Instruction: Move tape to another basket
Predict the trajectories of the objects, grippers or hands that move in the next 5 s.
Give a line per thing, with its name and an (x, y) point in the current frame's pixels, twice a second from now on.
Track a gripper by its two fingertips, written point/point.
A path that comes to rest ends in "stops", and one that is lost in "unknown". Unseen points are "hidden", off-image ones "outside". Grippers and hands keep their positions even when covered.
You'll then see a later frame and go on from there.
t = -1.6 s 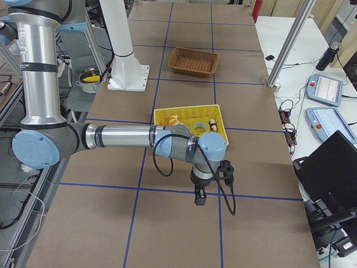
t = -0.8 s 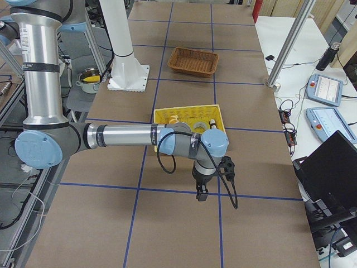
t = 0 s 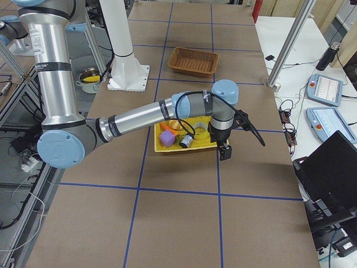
robot's right gripper: (213, 143)/(222, 160) (214, 118)/(224, 131) (205, 116)/(212, 129) (199, 123)/(206, 136) (197, 127)/(204, 139) (199, 129)/(204, 140) (206, 129)/(206, 129) (214, 122)/(214, 122) (205, 122)/(207, 126) (199, 125)/(204, 133) (201, 128)/(206, 136)

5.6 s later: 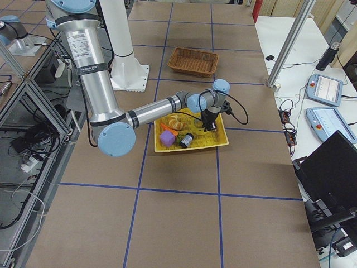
yellow tape roll: (200, 125) (205, 109) (210, 93) (212, 75) (202, 53) (195, 45) (188, 37) (184, 33) (183, 31) (183, 28) (182, 26)
robot's left gripper: outside outside outside outside (216, 5)/(219, 2) (214, 10)/(219, 2) (204, 19)/(209, 9) (196, 18)/(202, 5) (190, 21)/(197, 8) (187, 23)/(194, 10) (182, 26)/(189, 13)
robot's right gripper: (203, 129)/(205, 131) (207, 118)/(208, 120) (212, 97)/(214, 100) (209, 77)/(210, 81) (202, 61)/(202, 65) (193, 51)/(193, 55) (187, 46)/(187, 49) (182, 40)/(182, 44) (181, 34)/(181, 37) stops

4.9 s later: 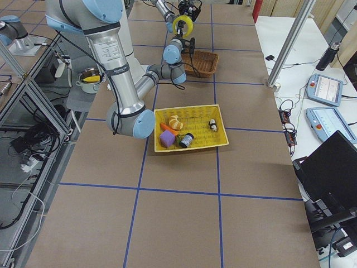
yellow tape roll: (182, 26) (182, 27) (181, 27) (181, 28) (180, 29) (186, 37) (191, 45) (193, 50) (195, 54) (196, 59) (197, 62)
robot's left gripper: (183, 26)/(190, 13) (181, 27)/(188, 14) (182, 24)/(186, 18) (183, 24)/(185, 21) (184, 26)/(185, 22) (189, 37)/(191, 35) (193, 46)/(194, 45) (195, 52)/(196, 53) (197, 63)/(198, 64) (199, 61)/(200, 64) (201, 42)/(201, 46)
robot's right gripper: (181, 34)/(181, 37) (181, 34)/(181, 37) (180, 35)/(180, 38) (180, 29)/(179, 41) (183, 34)/(182, 49) (202, 47)/(202, 64) (220, 66)/(222, 83) (228, 88)/(233, 104) (226, 105)/(233, 120) (225, 108)/(231, 123) (224, 115)/(230, 131)

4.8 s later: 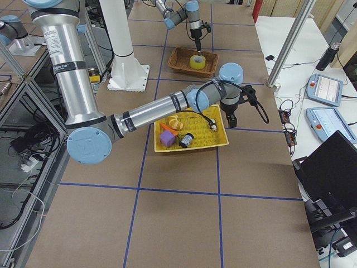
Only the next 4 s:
robot's left gripper: (199, 51)/(200, 55) (202, 24)/(201, 30) (204, 2)/(203, 8) outside outside outside outside outside outside
robot's right gripper: (225, 110)/(231, 126) (219, 128)/(226, 142) (211, 148)/(216, 165) (205, 166)/(209, 185) (205, 176)/(210, 195) (205, 172)/(209, 191) (206, 167)/(209, 187) stops

